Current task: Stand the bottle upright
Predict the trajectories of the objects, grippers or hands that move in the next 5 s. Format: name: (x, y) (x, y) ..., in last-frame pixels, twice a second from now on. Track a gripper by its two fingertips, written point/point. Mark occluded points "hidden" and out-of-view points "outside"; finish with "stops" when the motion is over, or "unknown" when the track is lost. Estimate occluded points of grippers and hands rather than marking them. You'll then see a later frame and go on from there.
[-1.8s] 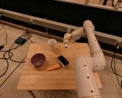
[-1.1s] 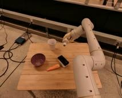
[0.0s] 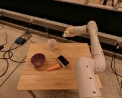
clear plastic bottle: (67, 33) (66, 32) (66, 31) (65, 32) (65, 34) (66, 38) (68, 40) (69, 42) (69, 44) (69, 45) (70, 46)
robot's right gripper: (68, 34)/(68, 35) (66, 33)/(66, 33) (65, 33)/(65, 33) (64, 33)/(64, 34) (63, 36)/(63, 37) (66, 41)/(66, 41) (68, 42)/(68, 43) (69, 43)/(69, 44) (68, 45)/(68, 45) (69, 46)/(69, 47) (69, 47)/(69, 47)

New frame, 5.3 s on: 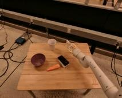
clear plastic bottle: (70, 46) (71, 46) (71, 45) (72, 46) (72, 48) (72, 48) stops
robot's right gripper: (69, 47)/(69, 47) (72, 47)/(71, 47) (71, 47)/(70, 47) (71, 47)/(70, 47) (71, 48)/(70, 48) (71, 49)/(71, 49) (71, 48)/(71, 49) (71, 49)/(71, 49) (71, 49)/(70, 50) (74, 47)/(67, 51) (75, 47)/(67, 53)

